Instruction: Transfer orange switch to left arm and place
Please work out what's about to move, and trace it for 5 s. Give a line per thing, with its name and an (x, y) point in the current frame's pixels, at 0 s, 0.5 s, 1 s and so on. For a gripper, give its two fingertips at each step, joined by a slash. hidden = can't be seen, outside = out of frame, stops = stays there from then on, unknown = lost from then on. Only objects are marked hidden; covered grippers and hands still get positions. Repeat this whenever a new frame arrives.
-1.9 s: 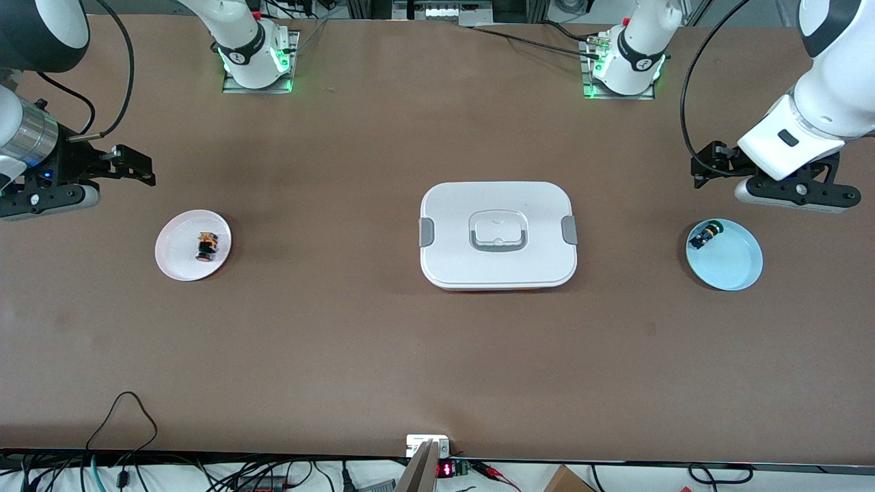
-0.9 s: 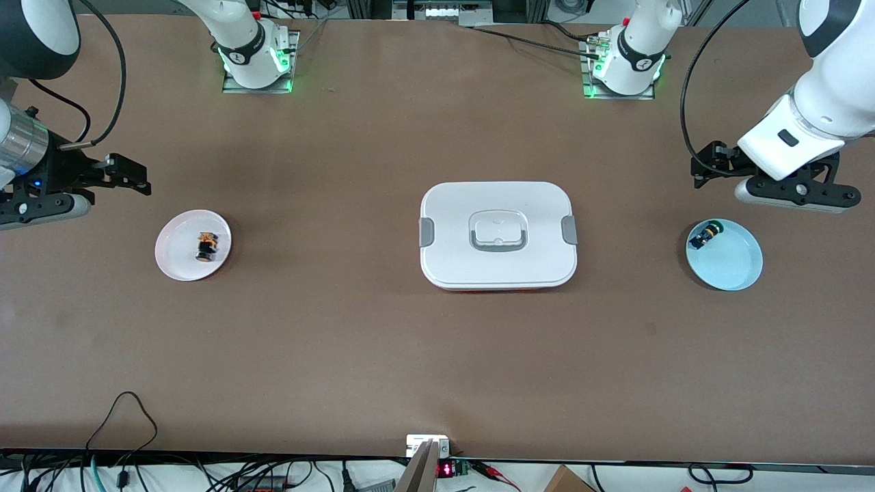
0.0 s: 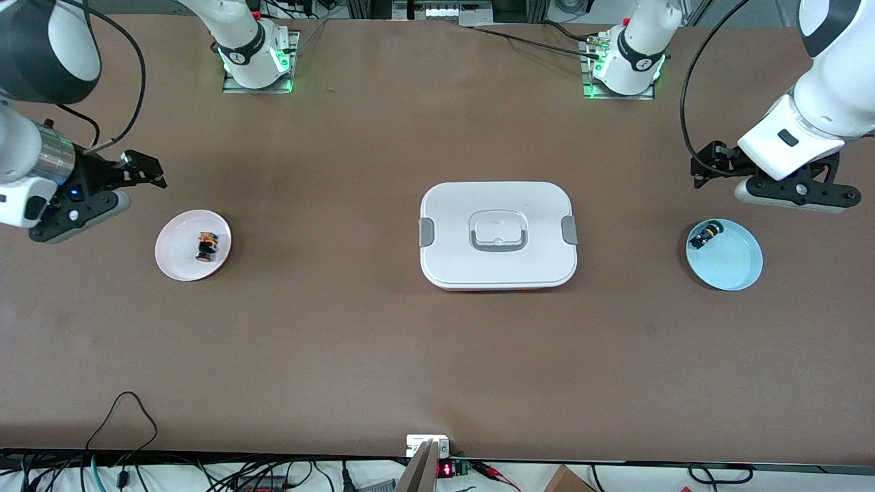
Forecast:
orange and black switch: (206, 246) (206, 246) (206, 246) (206, 246) (206, 246) (206, 246) (206, 246) (207, 246) (208, 247) (241, 243) (313, 229)
robot's left gripper: (698, 184)/(755, 191) (698, 184)/(755, 191) (698, 181)/(755, 187) (698, 180)/(755, 187) (698, 180)/(755, 187) (698, 181)/(754, 188) (697, 182)/(753, 189) (698, 171)/(754, 178) (701, 167)/(758, 173) (701, 167)/(758, 173) (685, 167)/(738, 175)
robot's right gripper: (116, 207)/(162, 184) (150, 234)/(183, 204) (169, 239)/(185, 204) (191, 250)/(199, 216) (196, 256)/(201, 223) (201, 260)/(206, 227) (202, 262)/(207, 230) (202, 262)/(207, 231) (206, 260)/(209, 237) (236, 258)/(239, 232) (312, 249)/(317, 221)

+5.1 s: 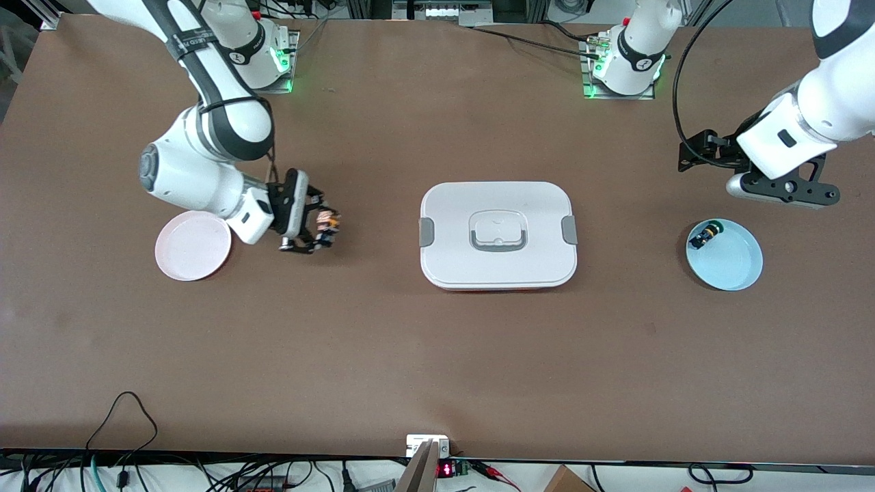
orange and black switch: (325, 227) (421, 201) (470, 195) (508, 183) (514, 183) (513, 184) (516, 182) (517, 182) (517, 182) (529, 176) (545, 170)
robot's left gripper: (681, 167)/(733, 176) (660, 169)/(703, 180) (620, 167)/(652, 179) (581, 172)/(597, 181) (557, 198)/(566, 192) (504, 193)/(516, 187) (512, 178)/(520, 174) (514, 178)/(520, 176) (514, 178)/(520, 176) (519, 173)/(525, 172) (541, 162)/(549, 163)
robot's right gripper: (328, 244)/(333, 215) (426, 218)/(430, 186) (475, 215)/(480, 178) (517, 200)/(523, 160) (521, 202)/(527, 160) (520, 203)/(527, 161) (523, 200)/(530, 158) (524, 200)/(530, 158) (524, 200)/(530, 158) (512, 214)/(521, 157) (490, 231)/(501, 173)

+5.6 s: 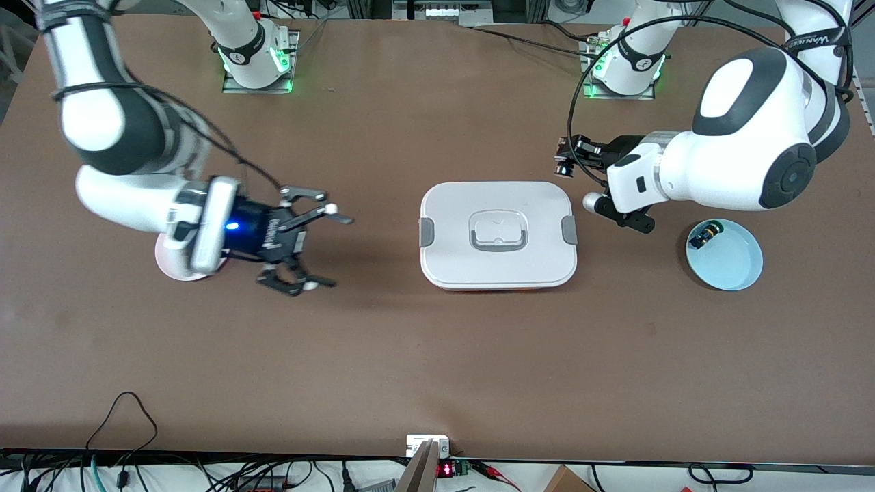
orange and black switch: (565, 161) hidden hidden hidden hidden hidden (731, 267) stops
robot's left gripper: (563, 151)/(578, 159) (626, 172)/(642, 186) (683, 229)/(693, 245) (731, 247)/(737, 263) (743, 259)/(746, 274) (735, 255)/(738, 270) (744, 250)/(748, 283) (761, 232)/(775, 273) (728, 207)/(759, 244) (727, 188)/(779, 210) (719, 221)/(773, 228)
robot's right gripper: (330, 284)/(346, 227) (216, 276)/(238, 225) (129, 254)/(158, 216) (87, 217)/(129, 186) (100, 178)/(151, 161) (94, 182)/(147, 169) (70, 180)/(128, 169) (66, 178)/(124, 171) (80, 176)/(136, 168) (85, 168)/(139, 160) (85, 168)/(139, 159)

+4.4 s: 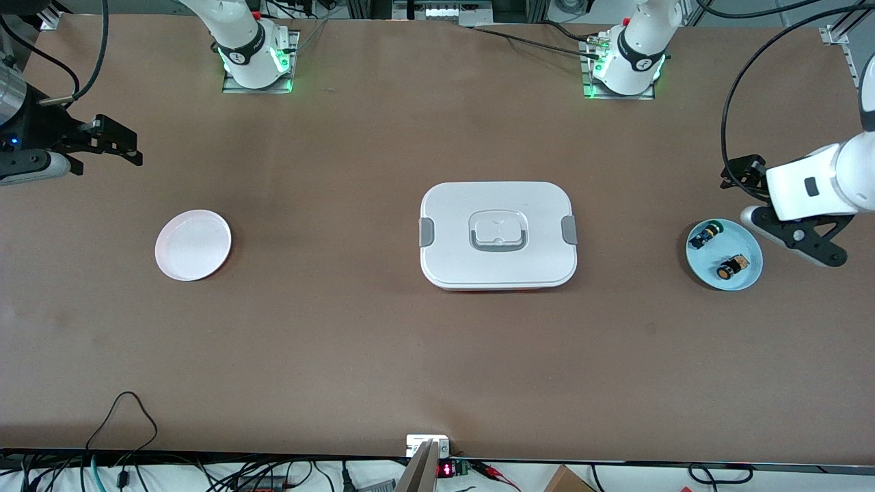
robot's left gripper: (726, 184)/(775, 211) (713, 220)/(767, 228) (717, 209)/(770, 214) (709, 206)/(762, 210) stops

